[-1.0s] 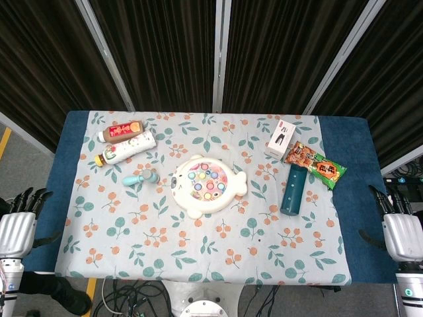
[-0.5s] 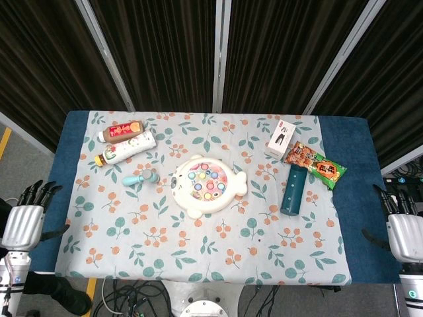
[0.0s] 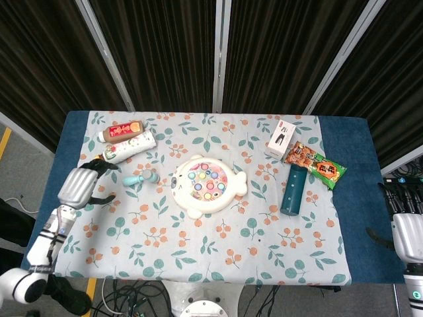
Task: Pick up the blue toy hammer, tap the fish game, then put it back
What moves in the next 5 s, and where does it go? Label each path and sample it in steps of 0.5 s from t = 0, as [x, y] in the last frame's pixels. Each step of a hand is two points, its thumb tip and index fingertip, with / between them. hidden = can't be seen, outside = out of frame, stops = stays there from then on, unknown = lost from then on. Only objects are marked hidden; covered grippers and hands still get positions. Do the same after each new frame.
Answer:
blue toy hammer: [142, 178] [142, 178] [142, 178] [142, 178] [142, 178] [143, 176] [147, 169] [170, 173] [189, 180] [190, 184] [191, 179]
left robot hand: [114, 196]/[118, 168] [133, 190]/[136, 165] [140, 187]/[142, 168] [143, 184]/[144, 170] [145, 182]/[144, 172] [146, 180]/[144, 171] [150, 174]/[148, 164] [173, 177]/[173, 167] [190, 184]/[192, 174] [190, 187]/[193, 178] [194, 183]/[194, 173]
right robot hand: [367, 228]/[379, 184] [368, 228]/[379, 184] [368, 228]/[377, 185] [367, 228]/[377, 186] [367, 228]/[376, 186] [366, 229]/[376, 186] [368, 229]/[377, 187] [372, 231]/[381, 190] [375, 233]/[385, 192] [375, 234]/[385, 193] [377, 234]/[388, 195]

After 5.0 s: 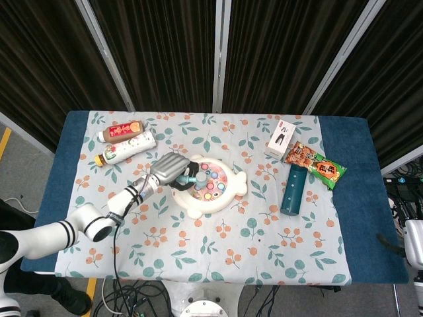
blue toy hammer: [191, 179] [191, 179] [188, 169] [185, 172] [183, 171] [182, 169] [154, 177] [140, 190] [137, 193] stops
left robot hand: [194, 183]/[194, 173] [192, 182]/[194, 173] [190, 173]/[190, 164] [187, 175]/[187, 166] [186, 174]/[186, 165] [184, 173]/[184, 163] [156, 181]/[154, 171] [142, 193]/[139, 185] [139, 197]/[139, 187] [139, 205]/[144, 185] [137, 204]/[145, 181]

